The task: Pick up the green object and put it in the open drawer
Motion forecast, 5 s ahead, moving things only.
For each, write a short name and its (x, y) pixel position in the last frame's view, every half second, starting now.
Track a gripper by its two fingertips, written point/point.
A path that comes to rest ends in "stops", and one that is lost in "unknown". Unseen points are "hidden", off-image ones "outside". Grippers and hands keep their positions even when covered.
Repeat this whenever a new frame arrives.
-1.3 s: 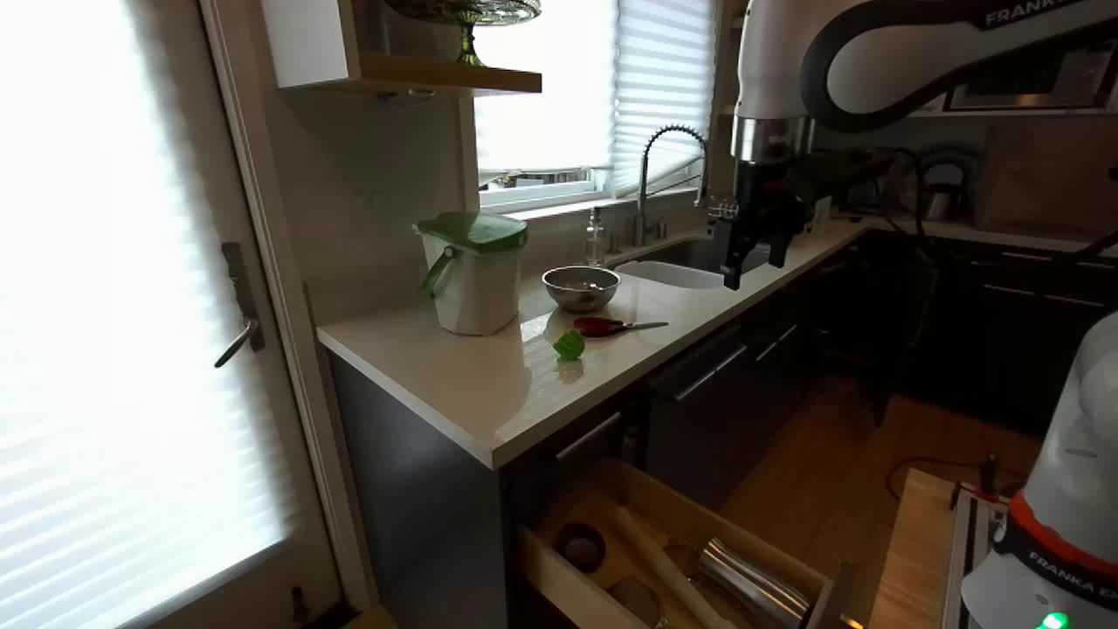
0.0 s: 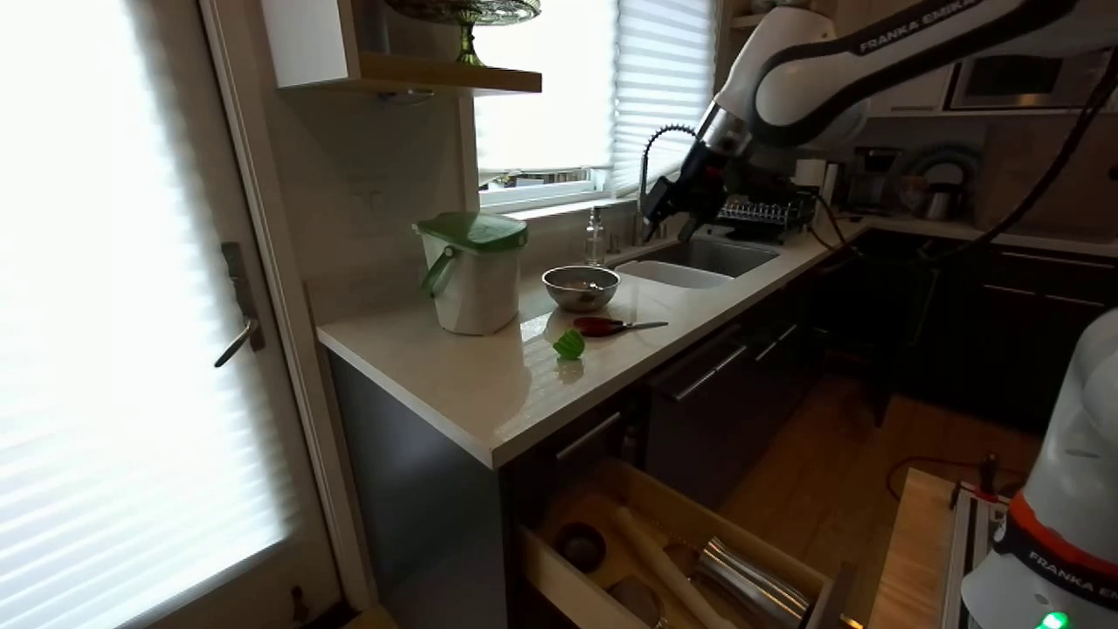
small green object: (570, 344) (570, 344) (570, 344) (570, 344) (570, 344) (566, 346) (543, 364) (576, 391) (619, 420) (638, 453) (633, 492)
gripper: (680, 241)/(646, 240) (622, 281)/(592, 272) (609, 293)/(578, 285) (591, 320)/(562, 323) (580, 329)/(560, 337) (574, 333)/(564, 338) (549, 350)/(540, 352) (593, 380)/(584, 379) (654, 417)/(642, 416) (655, 446)/(642, 443) (653, 485)/(640, 479)

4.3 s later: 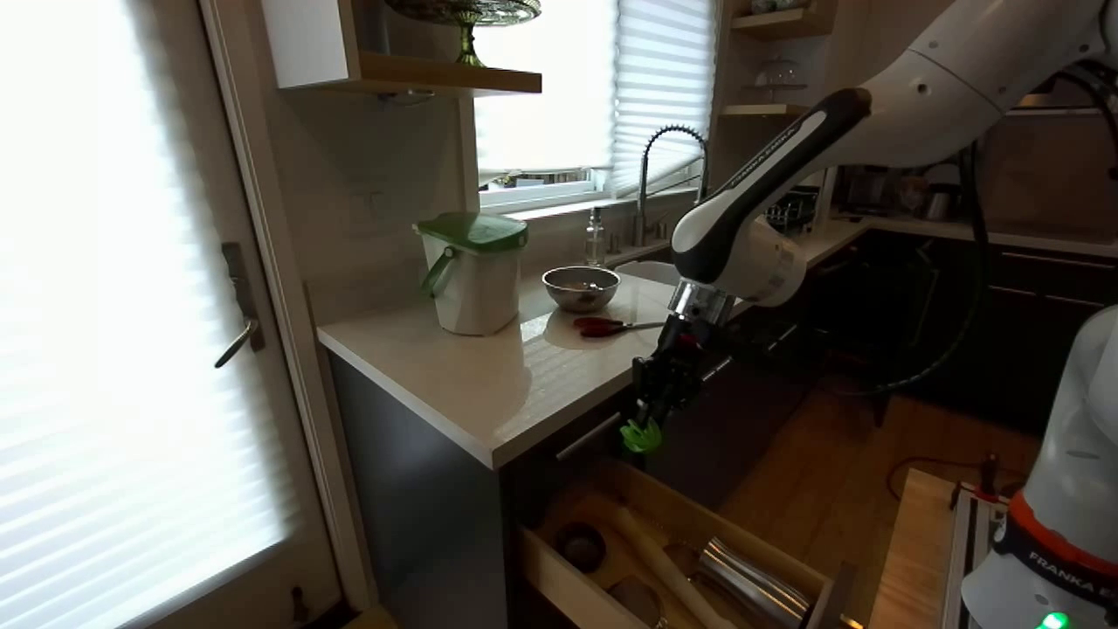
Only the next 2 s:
small green object: (641, 435) (635, 474) (629, 512) (627, 544) (627, 561)
gripper: (655, 427)/(642, 425) (658, 471)/(645, 466) (644, 496)/(632, 490) (641, 481)/(610, 463) (609, 415)/(574, 397)

